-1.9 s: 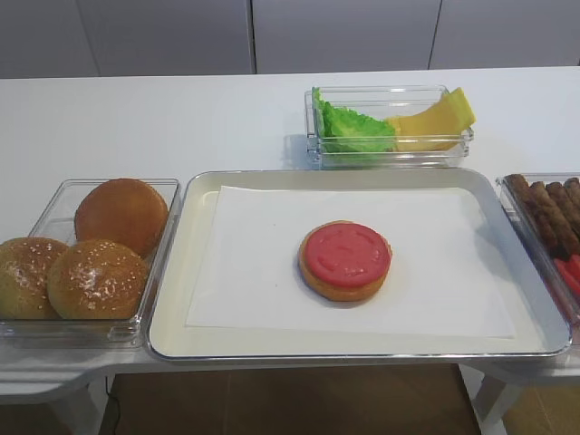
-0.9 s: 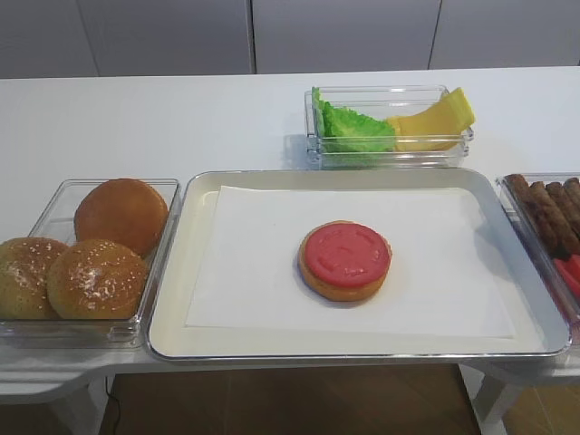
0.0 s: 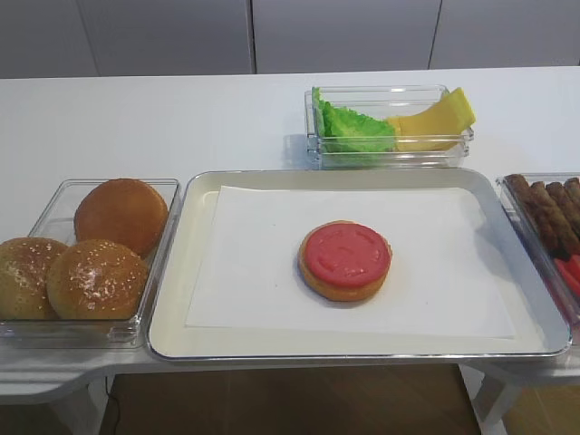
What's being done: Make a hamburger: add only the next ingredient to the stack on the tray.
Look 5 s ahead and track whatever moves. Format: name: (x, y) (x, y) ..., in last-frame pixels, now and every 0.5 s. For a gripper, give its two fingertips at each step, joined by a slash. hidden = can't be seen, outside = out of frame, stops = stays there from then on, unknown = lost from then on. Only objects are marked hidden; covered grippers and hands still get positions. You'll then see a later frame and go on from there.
brown meat patty: (532, 215) (532, 215) (532, 215) (532, 215) (532, 215) (532, 215) (533, 215) (534, 214) (533, 204) (542, 168) (526, 141)
black robot gripper: outside outside outside (525, 146)/(578, 139) (502, 186)/(556, 175) (494, 204)/(543, 192) (505, 203)/(536, 195) (512, 201)/(531, 195) (516, 188)/(536, 183) (533, 149)/(555, 145) (521, 121)/(546, 116)

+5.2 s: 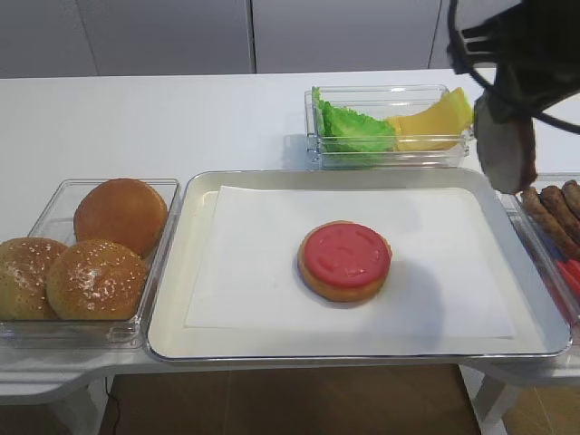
brown meat patty: (504, 143) (414, 173) (370, 199) (372, 210) (372, 211) (369, 212) (366, 214) (363, 218) (360, 222) (356, 229) (348, 240)
black robot gripper: (498, 122)/(524, 117) (402, 158)/(423, 151) (352, 189)/(371, 180) (351, 203)/(370, 193) (350, 205)/(370, 194) (347, 207)/(367, 196) (343, 210)/(363, 199) (338, 215)/(362, 203) (331, 222)/(361, 207) (341, 212)/(375, 197) (365, 186)/(406, 172)

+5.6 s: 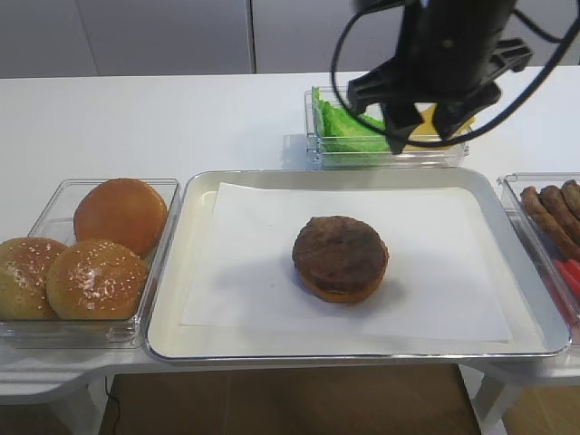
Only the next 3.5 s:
black robot gripper: (396, 154)/(444, 141) (518, 134)/(572, 128) outside outside outside outside outside outside

